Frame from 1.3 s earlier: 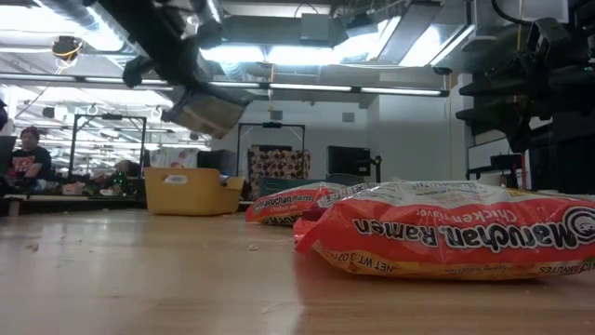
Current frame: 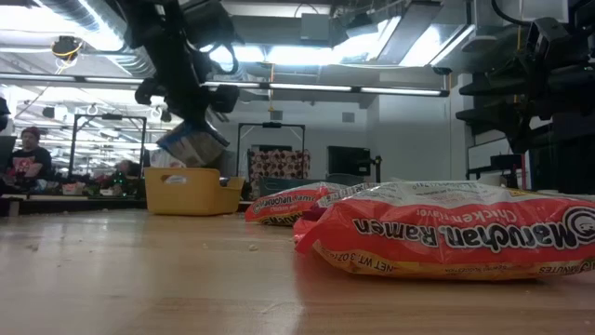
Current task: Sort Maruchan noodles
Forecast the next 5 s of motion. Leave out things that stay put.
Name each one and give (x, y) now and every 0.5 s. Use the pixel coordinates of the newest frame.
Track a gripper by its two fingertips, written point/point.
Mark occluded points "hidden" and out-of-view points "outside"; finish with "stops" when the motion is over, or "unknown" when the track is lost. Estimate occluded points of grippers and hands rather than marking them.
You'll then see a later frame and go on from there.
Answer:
blue noodle packet: (192, 149) (192, 155) (191, 161) stops
orange chicken ramen packet: (305, 204) (305, 204) (305, 204) (305, 204) (305, 204) (305, 204) (305, 204) (305, 204) (305, 204) (305, 203) (316, 191)
robot's left gripper: (203, 128)/(203, 128) (204, 165)/(204, 165) (207, 184)/(215, 183) (205, 177)/(223, 173) (210, 155)/(227, 147) (223, 112)/(237, 95) (269, 78)/(272, 61) (275, 157)/(278, 148) (268, 199)/(273, 203) (273, 210)/(278, 216) (279, 206)/(282, 206)
robot's right gripper: (463, 91)/(461, 113) (463, 91)/(461, 113) (463, 91)/(461, 113) (464, 90)/(462, 113) (464, 90)/(462, 113) (463, 95)/(461, 116) (460, 116)/(460, 135) stops

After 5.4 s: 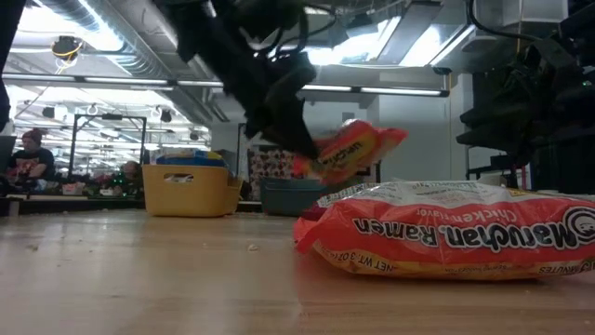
orange chicken ramen packet: (348, 153) (331, 162) (314, 170) hidden hidden hidden hidden hidden hidden hidden hidden
orange chicken ramen packet: (457, 231) (457, 231) (457, 231) (457, 231) (457, 231) (457, 231) (457, 231) (457, 232) (457, 233) (436, 231) (390, 228)
robot's left gripper: (316, 159)/(317, 159) (305, 126)/(306, 126) (285, 157)/(285, 158) (287, 183)/(288, 185) (290, 153)/(294, 155) (318, 61)/(313, 48) (351, 67)/(343, 32) (380, 45)/outside (442, 153)/(506, 124) (387, 232)/(422, 255) (336, 228)/(344, 262)
robot's right gripper: (464, 119)/(462, 138) (464, 119)/(462, 138) (463, 119)/(461, 138) (462, 119)/(461, 138) (462, 119)/(461, 138) (465, 119)/(462, 138) (477, 118)/(469, 139) (489, 119)/(477, 141) (499, 118)/(483, 141) stops

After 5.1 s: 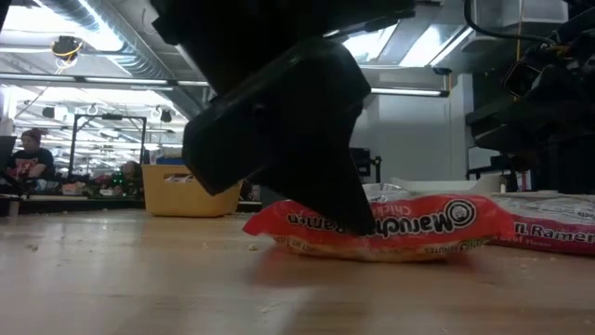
orange chicken ramen packet: (379, 227) (387, 230) (398, 163) (371, 148) (343, 133) (322, 125) (324, 146) (314, 157) (305, 172) (302, 176) (301, 177)
robot's left gripper: (336, 230)/(343, 259) (354, 225)/(356, 230) (390, 120)/(390, 120) (357, 36)/(357, 36) (343, 101)/(343, 101) (328, 105)/(328, 105) (326, 131)/(326, 131) (316, 141)/(316, 141) (312, 160)/(312, 160) (297, 182)/(297, 184) (295, 171)/(294, 178)
robot's right gripper: (498, 118)/(483, 141) (498, 118)/(483, 141) (498, 118)/(483, 141) (497, 118)/(483, 141) (486, 119)/(475, 141) (463, 122)/(461, 140) (463, 121)/(461, 140) (459, 123)/(460, 141) (458, 127)/(461, 146) stops

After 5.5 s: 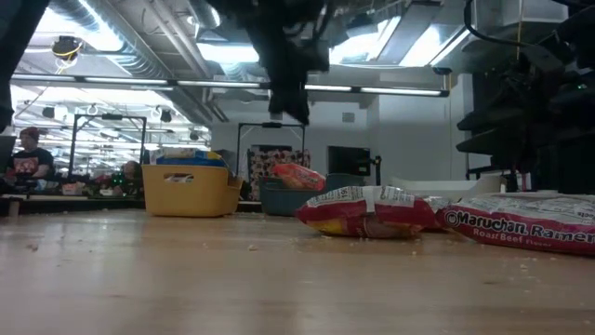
dark red beef ramen packet: (368, 211) (368, 211) (373, 211) (386, 209) (399, 208) (408, 187) (410, 137) (413, 134) (417, 141) (420, 149) (431, 167)
dark red roast beef ramen packet: (535, 223) (535, 223) (537, 223) (541, 223) (544, 223) (548, 223) stops
robot's left gripper: (308, 118)/(308, 127) (336, 88)/(342, 76) (329, 169)/(347, 156) (318, 222)/(346, 225) (339, 226)/(354, 227) (381, 172)/(382, 172) (385, 110)/(385, 110) (384, 110)/(385, 110) (398, 117)/(398, 116) (407, 138)/(407, 138) (420, 154)/(421, 153)
robot's right gripper: (461, 126)/(461, 146) (469, 133)/(466, 153) (482, 143)/(476, 163) (489, 144)/(480, 164) (494, 144)/(484, 165) (494, 144)/(484, 165) (494, 54)/(479, 88) outside outside stops

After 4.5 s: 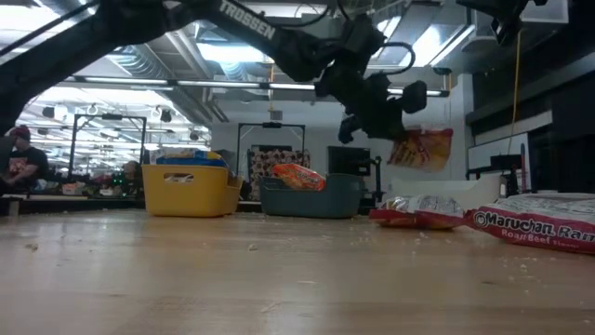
dark red beef ramen packet: (420, 149) (431, 167) (436, 179) (435, 180) (435, 180) (440, 180) (443, 182) (444, 182) (445, 183) (447, 184) (449, 191)
robot's left gripper: (407, 138)/(407, 138) (420, 154)/(421, 153) (419, 149)/(425, 144) (406, 78)/(410, 72) (362, 31)/(366, 26) (357, 38)/(360, 34) (354, 42)/(358, 38) (350, 49)/(354, 46) (350, 50)/(353, 47) (348, 53)/(351, 50) (347, 54)/(350, 51)
robot's right gripper: outside outside outside/(462, 2) (466, 60)/(468, 74) (455, 139)/(462, 137) (450, 170)/(459, 167) (431, 143)/(440, 145) (451, 167)/(457, 167) (454, 158)/(463, 152) (436, 166)/(442, 169) (460, 174)/(468, 168)

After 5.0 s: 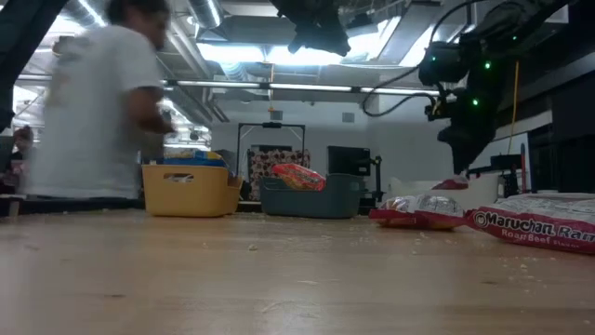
dark red beef ramen packet: (419, 212) (419, 212) (419, 212) (419, 212) (419, 212) (419, 212) (418, 212) (415, 211) (425, 212) (432, 209) (434, 195)
robot's left gripper: (347, 54)/(350, 51) (344, 60)/(347, 56) (346, 58)/(349, 54) (353, 56)/(356, 53) (384, 66)/(390, 59) (411, 155)/(428, 146) (384, 212)/(409, 208) (370, 201)/(388, 203) (382, 228)/(400, 226) (408, 230)/(411, 230) (428, 185)/(429, 185)
robot's right gripper: (460, 174)/(468, 168) (440, 171)/(448, 172) (452, 187)/(461, 188) (465, 185)/(477, 182) (456, 165)/(468, 164) (481, 85)/(493, 91) (507, 83)/(519, 89) stops

